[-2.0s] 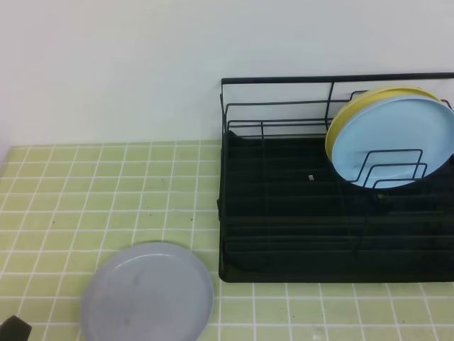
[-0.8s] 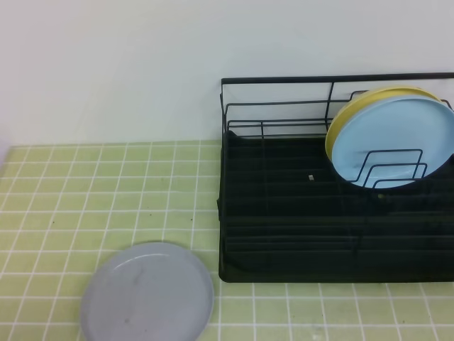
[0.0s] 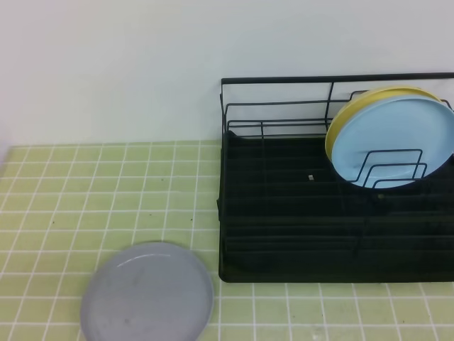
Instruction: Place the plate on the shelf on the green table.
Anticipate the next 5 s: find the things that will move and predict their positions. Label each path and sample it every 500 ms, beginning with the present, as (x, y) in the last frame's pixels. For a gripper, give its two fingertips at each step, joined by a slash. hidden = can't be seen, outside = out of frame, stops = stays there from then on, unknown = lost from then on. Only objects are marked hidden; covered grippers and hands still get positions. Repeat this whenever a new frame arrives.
grey plate: (147, 296) (147, 296) (147, 296) (147, 296) (147, 296) (151, 297) (151, 298) (151, 293) (149, 238) (147, 170) (262, 205)
left gripper: outside (73, 265)/(77, 283) (73, 264)/(79, 307) (64, 249)/(70, 279) (86, 253)/(91, 283) (103, 263)/(99, 288) (107, 270)/(100, 294) (104, 261)/(99, 284) (92, 208)/(89, 226) (77, 144)/(77, 156) (189, 168)/(184, 179)
right gripper: outside outside (423, 259)/(423, 275) (418, 263)/(418, 282) (413, 272)/(414, 290) (410, 280)/(412, 298) (409, 282)/(411, 301) (409, 283)/(411, 302) outside outside outside

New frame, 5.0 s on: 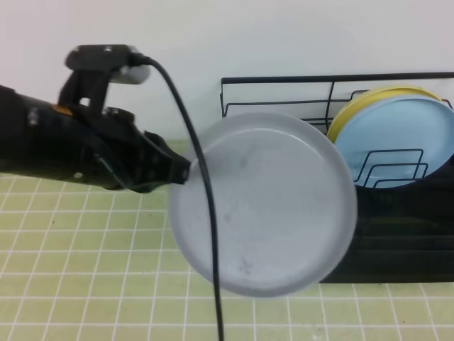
grey plate: (262, 205) (280, 210) (304, 211) (327, 212) (371, 185) (410, 114) (418, 113) (416, 113) (407, 113) (394, 146) (392, 153)
left gripper: (189, 168)/(184, 179) (206, 170)/(200, 185) (227, 170)/(221, 184) (248, 170)/(243, 183) (288, 152)/(282, 174) (286, 159)/(281, 177) (262, 155)/(258, 172) (253, 155)/(250, 172) (254, 156)/(250, 173) (255, 157)/(251, 174) (256, 161)/(252, 178)
right gripper: outside outside outside (389, 193)/(392, 209) (429, 160)/(433, 172) outside (451, 79)/(453, 87) (449, 76)/(452, 84) (438, 78)/(442, 83) (423, 113)/(424, 99) (441, 140)/(424, 108)

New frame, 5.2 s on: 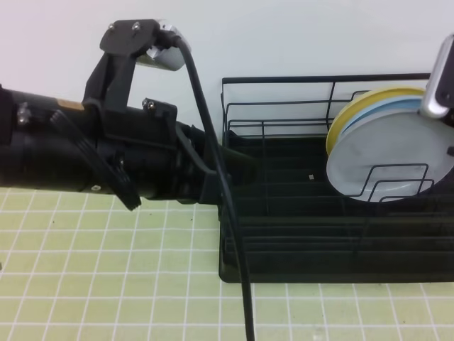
left gripper: (257, 163)/(253, 180) (224, 202)/(212, 239) (192, 242)/(172, 298) (157, 278)/(147, 314) (146, 300)/(143, 316) (141, 286)/(130, 333) (75, 268)/(73, 336) outside outside outside outside

